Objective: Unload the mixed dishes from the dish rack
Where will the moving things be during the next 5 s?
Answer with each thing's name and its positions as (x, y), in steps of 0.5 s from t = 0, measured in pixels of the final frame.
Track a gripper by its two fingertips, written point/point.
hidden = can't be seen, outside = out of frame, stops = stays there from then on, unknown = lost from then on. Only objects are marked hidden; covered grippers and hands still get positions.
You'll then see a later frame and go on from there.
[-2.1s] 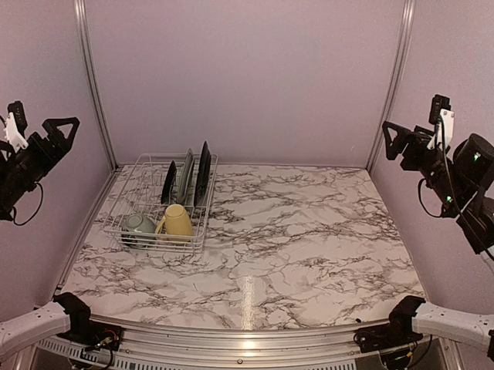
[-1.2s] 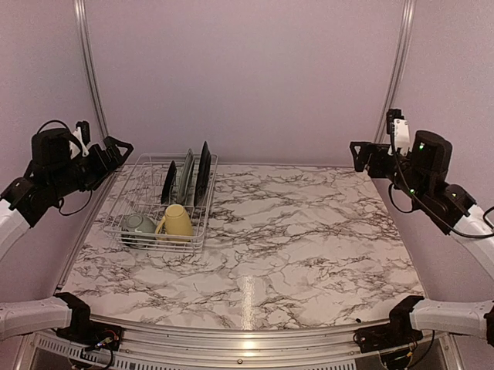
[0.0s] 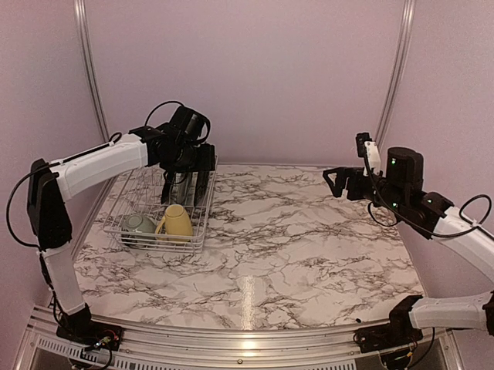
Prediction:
cream plate with dark striped rim: (202, 173) (202, 173) (202, 173) (202, 173) (203, 174) (204, 173) (203, 168) (201, 155) (201, 152) hidden (257, 193)
robot's left gripper: (194, 164)/(214, 163) (199, 163)/(212, 163) (199, 166)/(210, 166) (200, 166)/(212, 166) (207, 166)/(211, 166) (207, 165)/(211, 165) (206, 158)/(209, 158) (192, 133)/(195, 133) (222, 154)/(224, 154) (254, 202)/(255, 205) (267, 222)/(267, 224)
robot's right gripper: (324, 173)/(350, 172) (324, 175)/(350, 175) (324, 175)/(350, 176) (324, 176)/(350, 176) (325, 175)/(351, 176) (326, 174)/(352, 174) (324, 176)/(350, 176) (321, 179)/(347, 179) (312, 180)/(337, 182) (299, 163)/(322, 175) (295, 166)/(312, 177)

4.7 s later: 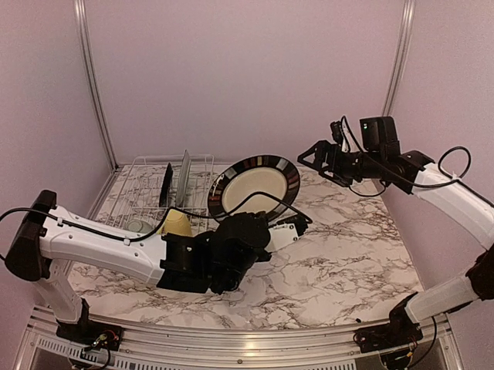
cream plate with dark striped rim: (254, 190) (260, 195) (265, 199) (276, 205) (322, 197) (342, 216) (350, 224) (353, 225) stops
robot's left gripper: (262, 213)/(263, 216) (269, 222)/(269, 224) (274, 224)/(275, 227) (272, 212)/(277, 239) (230, 169)/(264, 197) (192, 179)/(227, 190) (183, 181)/(218, 187) (179, 180)/(213, 184) (159, 170)/(194, 170) (159, 171)/(190, 166) (172, 172)/(197, 173)
robot's right gripper: (299, 159)/(319, 172) (291, 187)/(301, 194) (288, 200)/(290, 203) (296, 212)/(296, 213) (339, 203)/(339, 204) (365, 220)/(365, 221) (363, 233)/(363, 234) (370, 233)/(372, 240) (382, 223)/(394, 241) (382, 194)/(400, 208) (346, 207)/(368, 214)

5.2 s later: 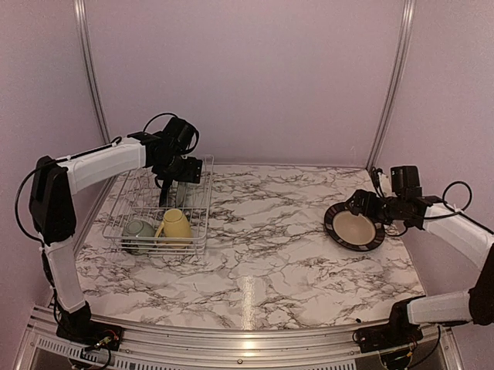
pale green flower plate: (184, 180) (183, 180) (183, 180) (183, 180) (180, 179) (178, 176) (168, 158) (174, 148) (217, 167) (258, 186) (268, 192)
robot's left gripper: (173, 174)/(197, 177) (175, 178)/(190, 181) (180, 178)/(186, 180) (184, 179)/(188, 179) (182, 179)/(186, 180) (179, 173)/(183, 173) (168, 157)/(171, 156) (164, 141)/(168, 140) (209, 171)/(213, 173) (257, 218)/(258, 222) (266, 215)/(267, 219)
robot's right gripper: (346, 204)/(369, 212) (352, 196)/(375, 204) (352, 192)/(375, 201) (352, 192)/(375, 201) (353, 191)/(375, 200) (353, 191)/(375, 200) (353, 191)/(376, 200) (351, 194)/(373, 204) (345, 198)/(366, 209) (333, 189)/(346, 203) (300, 194)/(309, 207)

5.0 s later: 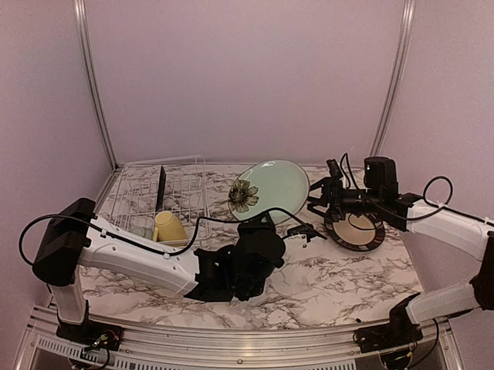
pale green flower plate: (269, 193) (268, 196) (267, 199) (269, 204) (290, 205) (339, 205) (364, 214) (361, 220) (358, 226) stops
robot's left gripper: (266, 214)/(267, 218) (265, 217)/(266, 221) (264, 220)/(265, 224) (265, 223)/(265, 227) (255, 204)/(266, 233) (212, 160)/(247, 180) (175, 159)/(209, 163) (163, 161)/(196, 160) (162, 163)/(195, 161) (163, 163)/(195, 161) (161, 168)/(194, 166)
robot's right gripper: (300, 194)/(308, 206) (306, 166)/(317, 178) (286, 192)/(292, 200) (287, 201)/(288, 202) (302, 198)/(303, 200) (361, 205)/(362, 207) (378, 220)/(379, 222) (374, 227)/(374, 229) (371, 225)/(375, 234) (374, 226)/(381, 238) (374, 228)/(381, 238)

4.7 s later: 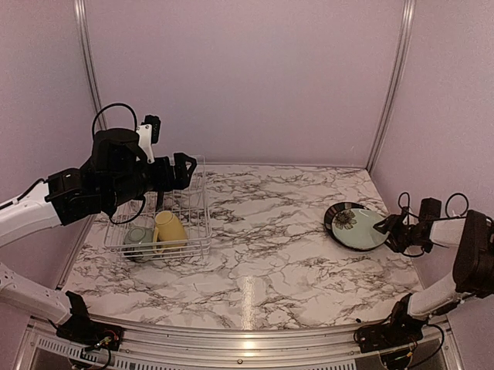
small red floral plate: (161, 189) (161, 189) (161, 189) (161, 189) (161, 189) (161, 189) (161, 189) (161, 189) (158, 182) (152, 162) (168, 150)
robot's left gripper: (163, 165)/(195, 163) (158, 167)/(191, 164) (151, 167)/(183, 162) (134, 173)/(164, 164) (147, 173)/(173, 169) (150, 181)/(169, 180) (156, 185)/(165, 186) (161, 186)/(165, 186) (161, 181)/(164, 182) (158, 168)/(162, 168) (156, 137)/(160, 136)
robot's right gripper: (375, 226)/(382, 238) (371, 230)/(376, 238) (377, 217)/(388, 231) (365, 206)/(379, 215) (331, 205)/(346, 210) (328, 207)/(342, 211) (327, 206)/(343, 210) (338, 196)/(359, 204) (359, 186)/(381, 197) (356, 188)/(377, 198) (334, 195)/(355, 202)

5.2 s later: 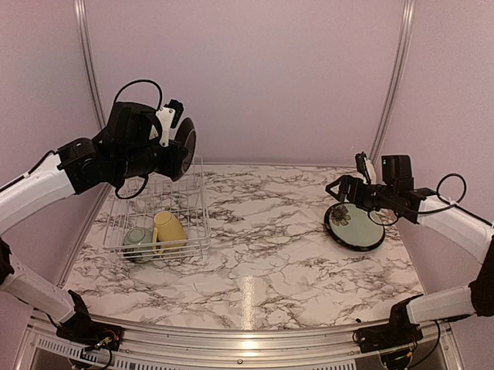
small red floral plate: (183, 150) (229, 179) (247, 194) (256, 196) (256, 199) (260, 199) (284, 185) (351, 195) (362, 222) (357, 222) (358, 226)
robot's left gripper: (182, 151)/(186, 152) (235, 193)/(238, 197) (250, 211)/(251, 215) (260, 212)/(261, 216) (259, 218)/(259, 221) (254, 207)/(260, 226) (236, 182)/(262, 216) (200, 163)/(238, 189) (144, 162)/(182, 165) (137, 172)/(172, 170) (138, 176)/(172, 173)
robot's right gripper: (326, 189)/(346, 196) (291, 181)/(307, 193) (285, 172)/(295, 185) (263, 190)/(272, 200) (261, 198)/(263, 200) (265, 200)/(267, 202) (286, 183)/(287, 185) (361, 195)/(362, 198) (368, 221)/(369, 224) (361, 219)/(365, 226) (360, 218)/(374, 232)

